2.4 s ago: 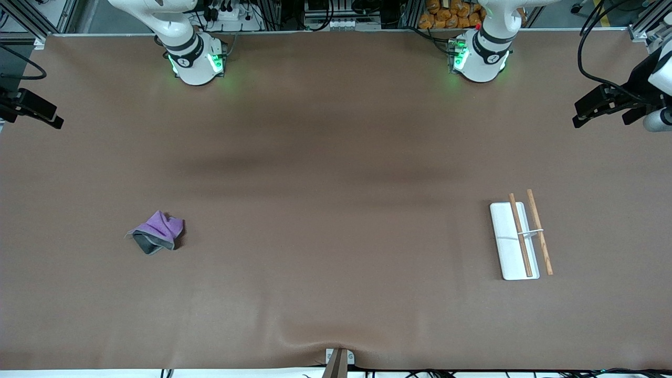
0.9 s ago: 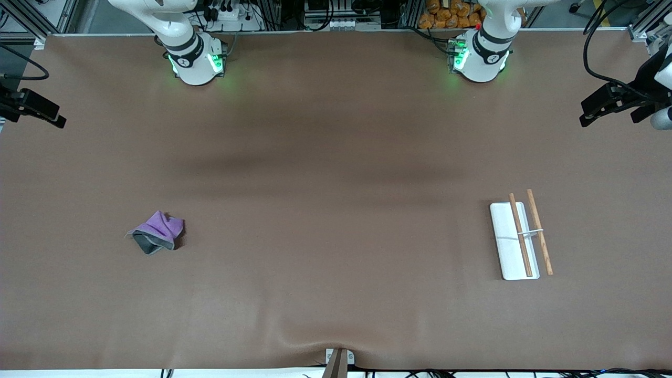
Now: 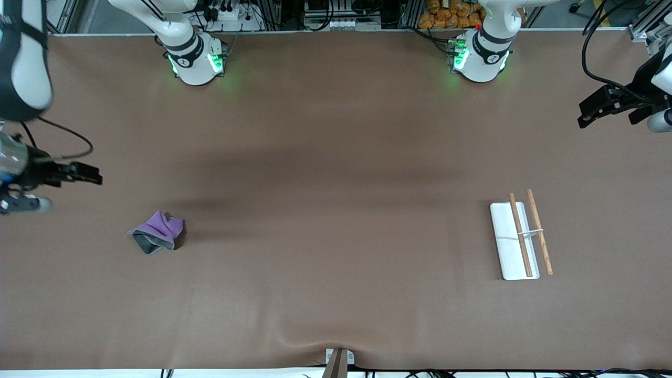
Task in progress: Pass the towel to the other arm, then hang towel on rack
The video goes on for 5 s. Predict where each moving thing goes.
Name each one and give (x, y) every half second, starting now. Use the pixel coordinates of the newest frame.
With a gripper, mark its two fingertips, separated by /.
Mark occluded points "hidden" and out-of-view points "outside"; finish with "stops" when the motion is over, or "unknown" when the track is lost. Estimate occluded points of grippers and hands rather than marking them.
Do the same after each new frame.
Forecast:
purple and gray towel: (158, 232) (158, 232) (158, 232) (158, 232) (158, 232) (163, 231) (169, 231) (207, 227) (264, 218) (315, 201) (360, 182)
robot's left gripper: (582, 124)/(628, 121) (580, 125)/(627, 121) (580, 125)/(626, 121) (580, 125)/(626, 121) (580, 125)/(626, 121) (579, 126)/(625, 123) (578, 127)/(624, 123) (578, 128)/(623, 124) (575, 131)/(620, 128) (571, 142)/(614, 138) (554, 148)/(592, 146)
robot's right gripper: (62, 183)/(99, 180) (94, 215)/(128, 209) (114, 228)/(144, 218) (133, 239)/(159, 224) (138, 238)/(163, 224) (149, 233)/(158, 228) (155, 231)/(155, 231) (196, 226)/(197, 226) (260, 210)/(261, 210) (326, 188)/(326, 188) (366, 166)/(367, 166)

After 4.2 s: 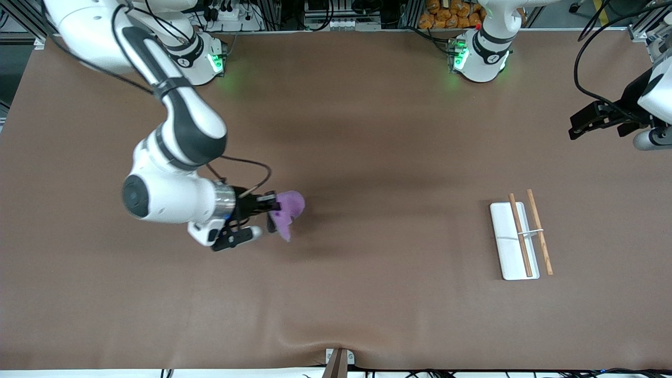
purple and gray towel: (287, 213) (331, 194) (376, 175) (388, 167) (397, 161) (397, 161) (396, 163) (395, 163) (395, 164) (401, 166) (406, 168)
robot's left gripper: (572, 136)/(617, 133) (566, 143)/(607, 140) (544, 152)/(579, 149) (510, 168)/(534, 159) (468, 188)/(488, 173) (427, 184)/(447, 165) (404, 176)/(423, 156) (400, 174)/(418, 155) (400, 168)/(408, 158) (402, 164)/(403, 163) (414, 168)/(414, 167)
robot's right gripper: (280, 206)/(281, 206) (347, 176)/(348, 176) (377, 162)/(377, 162) (397, 148)/(398, 148) (399, 147)/(400, 147) (399, 148)/(400, 148) (398, 149)/(399, 149) (398, 150)/(398, 150) (397, 150)/(398, 150) (397, 150)/(398, 150) (391, 153)/(402, 152)

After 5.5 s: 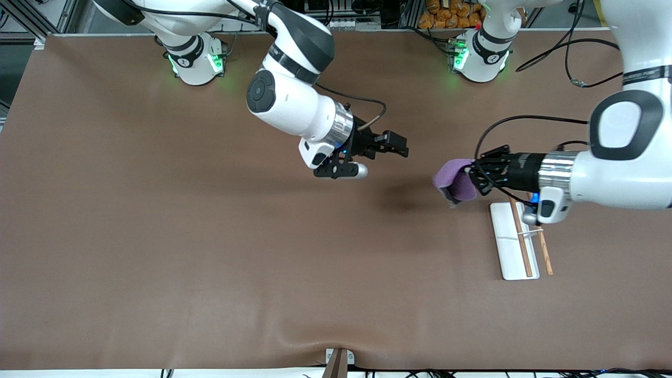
purple and gray towel: (456, 182) (465, 193) (472, 225) (491, 232) (508, 235) (522, 232) (536, 229) (534, 228) (532, 228) (527, 230) (527, 230)
robot's left gripper: (458, 167)/(459, 166) (477, 180)/(478, 179) (489, 216)/(490, 215) (510, 229)/(510, 228) (535, 227)/(535, 226) (559, 223)/(560, 222) (576, 220)/(576, 219) (574, 220)/(577, 216) (578, 219)/(582, 214) (607, 212)/(619, 207) (632, 191)/(653, 186)
robot's right gripper: (375, 156)/(406, 154) (333, 193)/(362, 190) (254, 192)/(287, 187) (185, 177)/(222, 170) (84, 168)/(125, 165) (30, 149)/(73, 151) (3, 130)/(47, 135) outside/(40, 138) (3, 129)/(44, 137) (6, 130)/(47, 137) (15, 131)/(57, 137)

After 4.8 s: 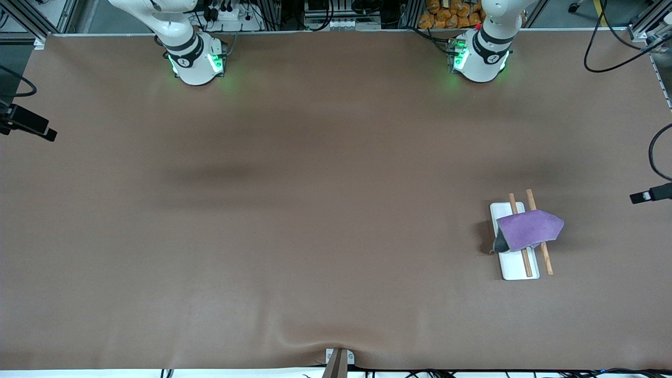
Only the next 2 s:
robot's left gripper: (632, 201)/(649, 198) (607, 168)/(637, 159) (583, 154)/(622, 143) (589, 147)/(630, 137) (586, 137)/(628, 127)

